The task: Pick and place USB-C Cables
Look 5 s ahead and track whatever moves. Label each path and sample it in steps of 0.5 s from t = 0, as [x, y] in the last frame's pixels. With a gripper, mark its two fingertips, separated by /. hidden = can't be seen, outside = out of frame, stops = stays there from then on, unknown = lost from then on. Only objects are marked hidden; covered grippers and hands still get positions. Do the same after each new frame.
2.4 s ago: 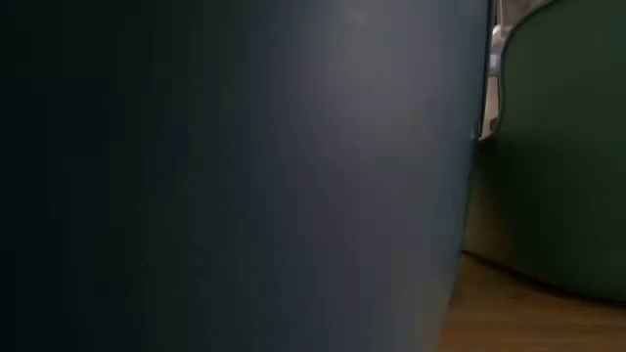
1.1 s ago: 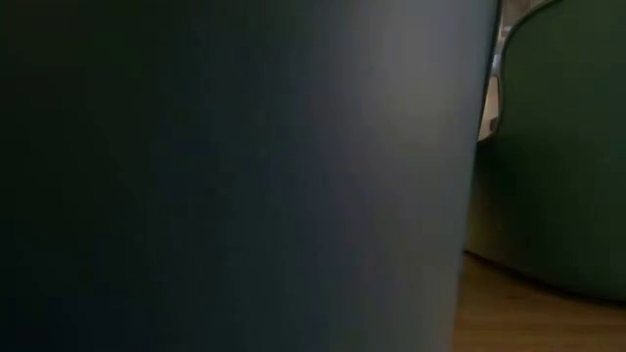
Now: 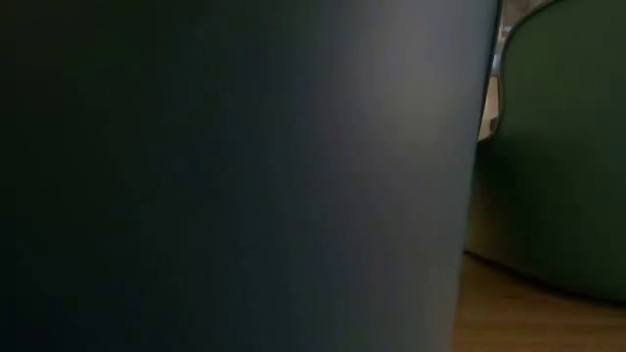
green plastic bin: [556, 161] [556, 161] [556, 161] [557, 163] [559, 166] [561, 168] [559, 177] [557, 185] [556, 192] hidden hidden
black robot gripper: outside outside outside outside outside [502, 112]/[528, 108] [499, 109]/[525, 108] [496, 105]/[521, 109] [492, 97]/[518, 102] outside outside

